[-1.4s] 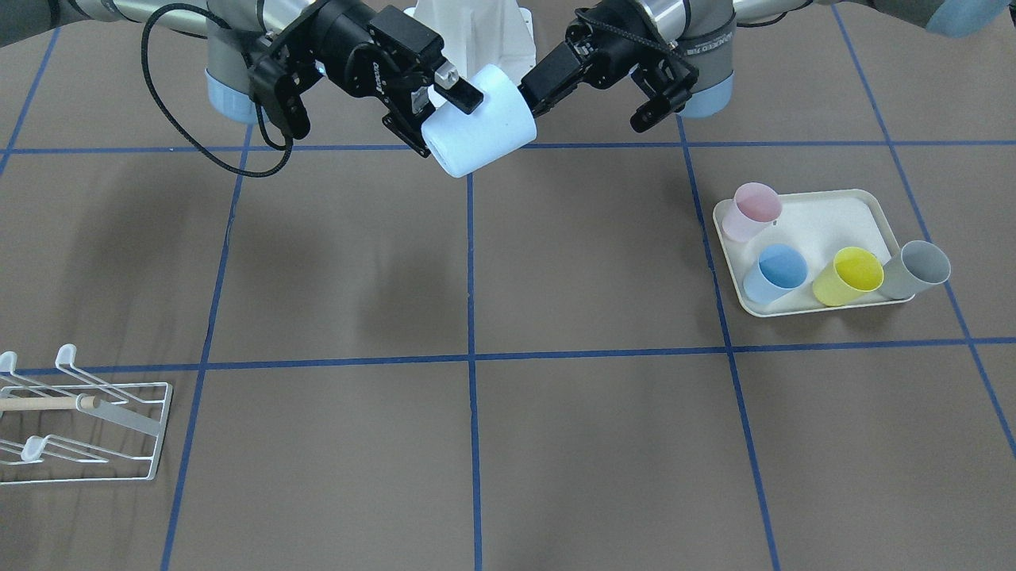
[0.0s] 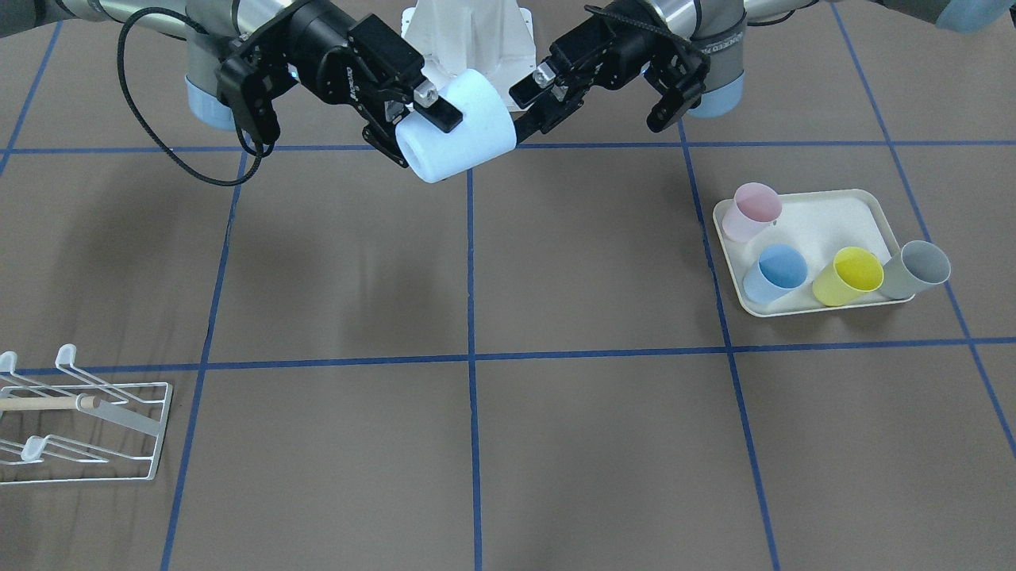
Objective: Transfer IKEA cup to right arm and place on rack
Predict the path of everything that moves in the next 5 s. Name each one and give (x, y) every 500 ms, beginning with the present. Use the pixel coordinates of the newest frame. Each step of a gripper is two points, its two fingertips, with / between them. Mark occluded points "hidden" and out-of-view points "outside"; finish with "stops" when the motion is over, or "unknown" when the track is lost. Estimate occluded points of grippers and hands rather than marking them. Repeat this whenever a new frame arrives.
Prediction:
light blue cup: (457, 127) (375, 209) (292, 291) (190, 369) (59, 440) (11, 487) hidden hidden hidden hidden hidden
robot's left gripper: (507, 139)/(514, 100) (564, 152)/(556, 103) (648, 165)/(614, 132) (774, 182)/(730, 166) (846, 172)/(798, 163) (860, 175)/(812, 172) (857, 177)/(810, 174) (851, 176)/(804, 171) stops
robot's right gripper: (458, 129)/(454, 172) (381, 216)/(363, 255) (314, 308)/(272, 329) (206, 378)/(146, 381) (64, 465)/outside outside outside outside outside outside outside

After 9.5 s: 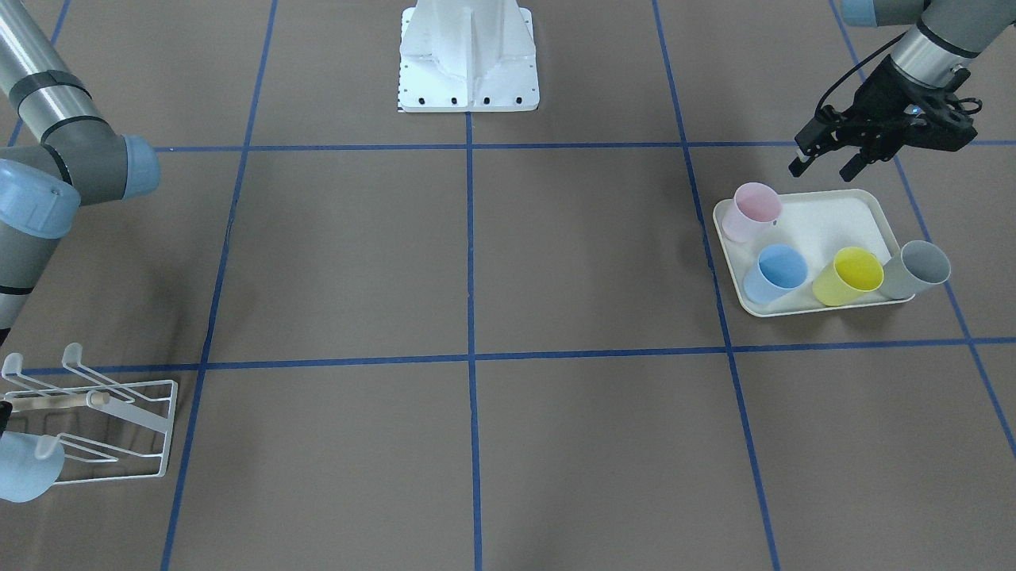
pink cup: (751, 211) (751, 211) (751, 211) (751, 211) (751, 211) (751, 211) (751, 211) (762, 203) (779, 190) (795, 178) (778, 183)
robot's left gripper: (841, 180)/(794, 175) (842, 180)/(795, 174) (844, 180)/(797, 176) (838, 195)/(792, 195) (819, 195)/(773, 194) (806, 204)/(762, 204) (795, 208)/(761, 209) (770, 207)/(767, 207) (812, 181)/(810, 181) (827, 171)/(825, 171) (782, 176)/(781, 175)
robot's right gripper: outside outside outside outside (43, 314)/outside (70, 296)/(29, 313) (85, 293)/(43, 311) (100, 290)/(57, 309) (105, 290)/(61, 308) (163, 267)/(124, 295) (285, 211)/(265, 252)

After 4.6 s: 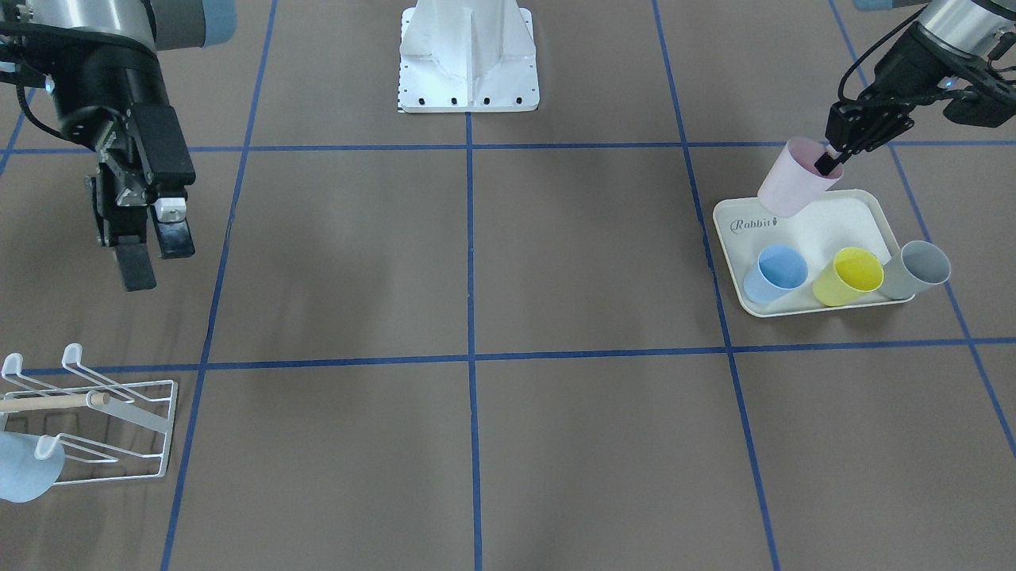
pink cup: (798, 176) (773, 184) (748, 193) (718, 197) (659, 179) (600, 161) (562, 148) (542, 140) (528, 135) (517, 131) (509, 128)
robot's left gripper: (821, 173)/(820, 173) (778, 176)/(777, 176) (775, 203)/(775, 202) (721, 200)/(721, 200) (644, 166)/(645, 165) (592, 162)/(592, 160) (559, 159)/(559, 158) (545, 153)/(545, 152) (534, 149)/(535, 148) (524, 145)/(524, 144) (513, 141)/(514, 139)
robot's right gripper: (183, 258)/(147, 289) (304, 201)/(286, 243) (409, 139)/(394, 187) (486, 109)/(465, 158) (497, 113)/(479, 158) (502, 128)/(481, 169) stops

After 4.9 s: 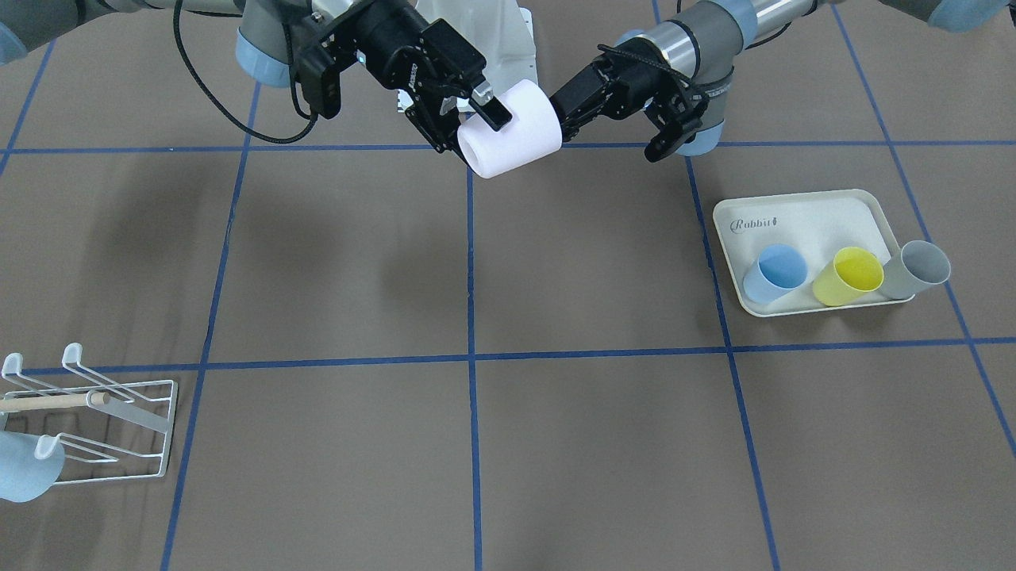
pink cup: (510, 128) (508, 126) (507, 123) (506, 120) (482, 137) (398, 208) (314, 279) (212, 356) (103, 436) (52, 467) (29, 474)
robot's left gripper: (515, 141)/(515, 140) (510, 138)/(510, 137) (505, 136)/(506, 135) (502, 144)/(510, 118) (511, 149)/(524, 107) (524, 157)/(538, 112) (558, 198)/(552, 150) (641, 233)/(598, 201) (731, 242)/(678, 223) (772, 230)/(720, 214) (774, 226)/(723, 210)
robot's right gripper: (507, 128)/(486, 168) (507, 129)/(486, 168) (507, 129)/(487, 168) (509, 141)/(494, 168) (501, 138)/(487, 167) (437, 195)/(418, 224) (334, 292)/(297, 309) (217, 375)/(165, 372) (101, 478)/(41, 460) (31, 514)/outside outside

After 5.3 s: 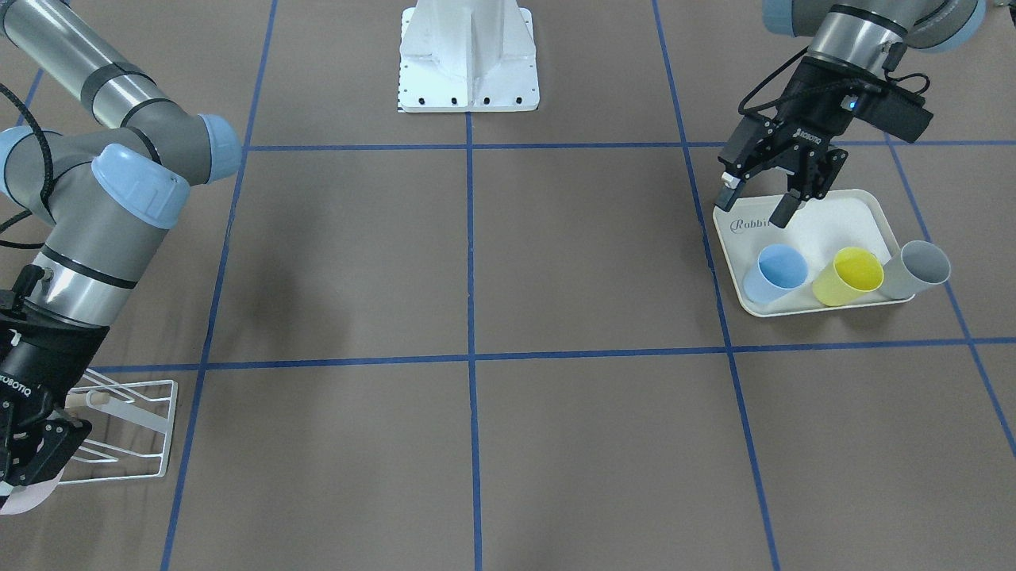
pink cup: (14, 479) (15, 473) (16, 466) (18, 461) (20, 457) (25, 453) (38, 451) (51, 448) (61, 450) (69, 456) (70, 457)
robot's left gripper: (774, 226)/(723, 210) (773, 225)/(722, 209) (801, 227)/(748, 216) (857, 224)/(799, 216) (871, 227)/(811, 219) (872, 227)/(813, 219) (876, 229)/(817, 221) (877, 229)/(818, 221) (877, 227)/(819, 219) (896, 228)/(837, 219) (936, 227)/(873, 219)
robot's right gripper: outside outside outside outside outside (4, 486)/outside (18, 481)/outside (33, 476)/outside (47, 475)/outside (32, 462)/outside (0, 403)/outside

